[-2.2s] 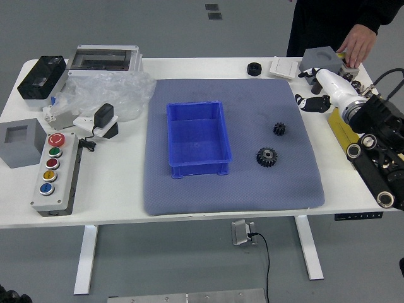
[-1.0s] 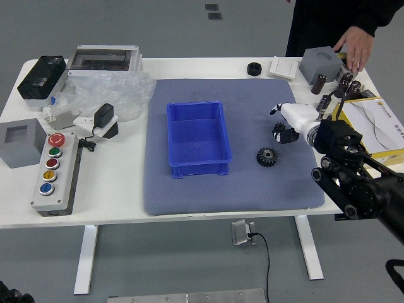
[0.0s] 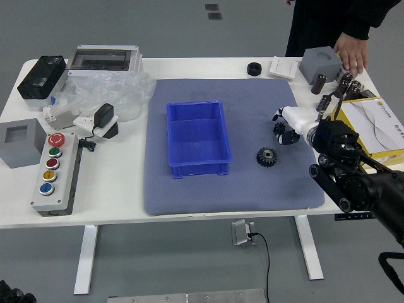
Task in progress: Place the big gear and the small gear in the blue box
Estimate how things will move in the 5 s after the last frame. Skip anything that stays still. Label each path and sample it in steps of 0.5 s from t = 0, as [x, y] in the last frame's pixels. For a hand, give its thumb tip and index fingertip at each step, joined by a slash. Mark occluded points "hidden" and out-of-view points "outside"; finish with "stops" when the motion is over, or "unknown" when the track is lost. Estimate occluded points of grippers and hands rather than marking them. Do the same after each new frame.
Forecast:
small black gear: [280, 129] [280, 129] [281, 130] [282, 130] [283, 125] [276, 108] [237, 94] [199, 112] [182, 154] [179, 162] [179, 162]
white and black robot hand: [278, 135]/[273, 120] [278, 137]/[275, 125] [278, 138]/[276, 127] [280, 136]/[277, 128] [280, 131]/[279, 123] [273, 114]/[271, 106] [237, 103]/[232, 92] [199, 122]/[193, 109] [189, 139]/[186, 100] [222, 133]/[225, 90] [242, 147]/[246, 111]

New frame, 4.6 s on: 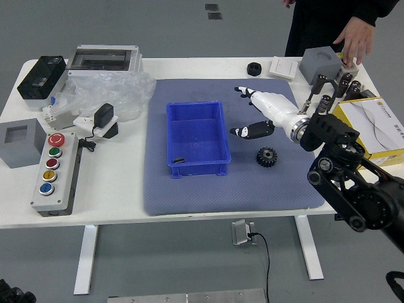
white and black robot hand: [231, 131]/[235, 89] [245, 151]/[249, 117] [257, 168]/[260, 141] [259, 169]/[261, 146] [259, 165]/[262, 148] [258, 165]/[261, 149] [258, 162]/[261, 149] [258, 161]/[262, 149] [260, 158]/[262, 141] [256, 162]/[259, 138] [257, 166]/[261, 146]
human hand on the left: [294, 3]/[288, 8] [295, 1]/[291, 5] [296, 1]/[294, 3] outside outside [284, 3]/[281, 7] [275, 9]/[270, 15] [263, 20]/[258, 24] [243, 27]/[238, 28] [230, 27]/[225, 27] [228, 26]/[222, 25]
human hand on the right: [333, 43]/[345, 62] [335, 45]/[346, 62] [338, 47]/[346, 61] [338, 47]/[345, 60] [339, 53]/[346, 61] [347, 61]/[349, 69] [345, 62]/[348, 71] [345, 62]/[349, 71] [345, 61]/[350, 70] [345, 59]/[351, 67] [348, 63]/[355, 69]

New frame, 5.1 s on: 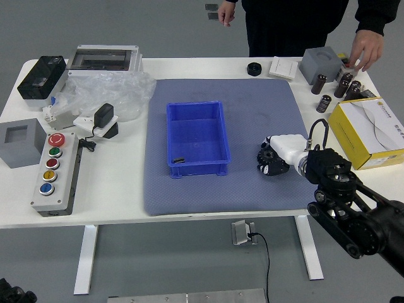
small black gear: [179, 162] [179, 162] [179, 162] [179, 162] [179, 162] [179, 162] [174, 164] [172, 165] [172, 165] [181, 164] [192, 163]
big black gear: [267, 156] [267, 154] [269, 142] [263, 119] [234, 110] [197, 119] [182, 147] [179, 153] [179, 153] [185, 151] [193, 149]
white and black robot hand: [258, 167]/[261, 147] [259, 163]/[262, 145] [261, 150]/[264, 134] [255, 128]/[258, 112] [227, 120]/[228, 103] [192, 129]/[191, 110] [184, 138]/[184, 99] [217, 111]/[228, 65] [250, 90]/[270, 46] [258, 90]/[278, 47] [260, 95]/[278, 52]
human hand on the left: [227, 26]/[222, 25] [228, 25]/[223, 23] [229, 24]/[224, 23] [229, 25]/[224, 24] [227, 26]/[222, 25] [227, 25]/[222, 24] [228, 25]/[223, 23] [226, 26]/[220, 25] [207, 28]/[202, 30] [205, 32]/[201, 35] [209, 37]/[204, 41]
human hand on the right: [348, 64]/[355, 70] [347, 64]/[351, 70] [346, 64]/[349, 71] [345, 63]/[348, 71] [344, 62]/[348, 71] [344, 62]/[348, 71] [343, 62]/[348, 71] [345, 63]/[350, 70] [346, 63]/[350, 67] [344, 61]/[348, 63] [341, 59]/[346, 61]

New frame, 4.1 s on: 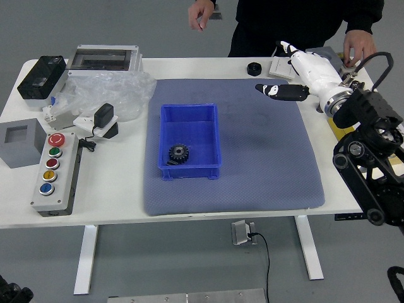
small black gear: [172, 165] [184, 164] [195, 163] [206, 162] [217, 160] [228, 159] [239, 158] [251, 157] [262, 156] [273, 155] [284, 154]
big black gear: [179, 153] [186, 151] [194, 148] [202, 146] [209, 144] [217, 142] [225, 140] [233, 137] [240, 135] [248, 133] [256, 131]
white and black robot hand: [256, 86]/[278, 43] [258, 91]/[278, 48] [261, 96]/[279, 53] [263, 101]/[279, 58] [266, 106]/[279, 63] [268, 110]/[280, 68] [271, 115]/[280, 74] [273, 120]/[280, 79] [276, 125]/[281, 84] [278, 130]/[281, 89] [281, 134]/[282, 94]
human hand on the left: [202, 28]/[198, 31] [206, 33]/[201, 36] [210, 38]/[205, 42] [214, 43]/[208, 47] [218, 47]/[211, 53] [223, 52]/[214, 58] [227, 57]/[217, 63] [231, 62]/[220, 69] [235, 67]/[223, 74] [239, 72]/[227, 80] [243, 77]/[230, 85]
human hand on the right: [346, 63]/[350, 66] [343, 61]/[348, 63] [340, 58]/[346, 60] [337, 56]/[343, 57] [335, 54]/[341, 55] [332, 51]/[338, 52] [329, 49]/[336, 49] [326, 46]/[334, 46] [323, 44]/[331, 43] [320, 42]/[329, 41] [318, 39]/[326, 38]

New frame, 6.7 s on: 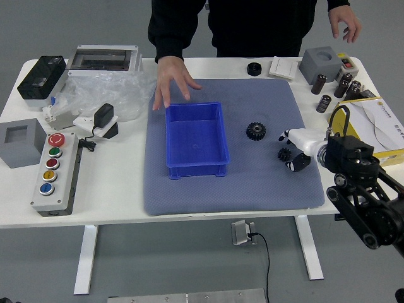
small black gear: [284, 154] [284, 154] [284, 154] [284, 154] [283, 154] [283, 153] [283, 142] [272, 120] [243, 103] [215, 112] [194, 132]
white and black robot hand: [287, 163]/[280, 140] [283, 162]/[277, 139] [282, 162]/[278, 141] [281, 161]/[278, 147] [280, 159]/[278, 150] [279, 158]/[278, 150] [280, 147]/[279, 138] [270, 125]/[268, 115] [241, 109]/[238, 96] [212, 118]/[208, 106] [195, 130]/[190, 105]
human hand on the left: [200, 88]/[187, 99] [203, 39]/[199, 36] [232, 23]/[226, 20] [242, 14]/[237, 12] [252, 1]/[247, 4] [249, 2]/[244, 6] [248, 2]/[243, 7] [248, 2]/[242, 7] [249, 2]/[243, 7] [250, 4]/[244, 9] [251, 5]/[245, 10]
human hand on the right: [335, 37]/[345, 39] [337, 47]/[345, 57] [325, 47]/[333, 61] [339, 53]/[357, 69] [330, 49]/[352, 70] [330, 49]/[352, 68] [331, 49]/[343, 65] [334, 51]/[343, 65] [335, 52]/[343, 65] [335, 52]/[343, 64] [340, 56]/[345, 64]

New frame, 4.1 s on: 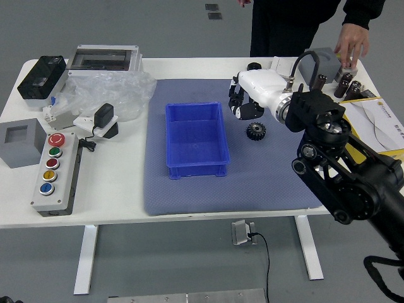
small black gear: [235, 102] [209, 114] [191, 138] [186, 150] stops
white and black robot hand: [233, 108]/[230, 95] [207, 121]/[203, 109] [195, 131]/[189, 100] [213, 122]/[211, 79] [242, 116]/[245, 81] [253, 127]/[257, 98] [251, 135]/[254, 110] [250, 139]/[254, 115] [248, 140]/[252, 117] [248, 140]/[252, 120] [250, 137]/[252, 123]
human hand on the right: [335, 52]/[343, 66] [335, 52]/[343, 64] [342, 58]/[346, 64] [344, 61]/[347, 65] [344, 61]/[347, 66] [344, 62]/[347, 66] stops

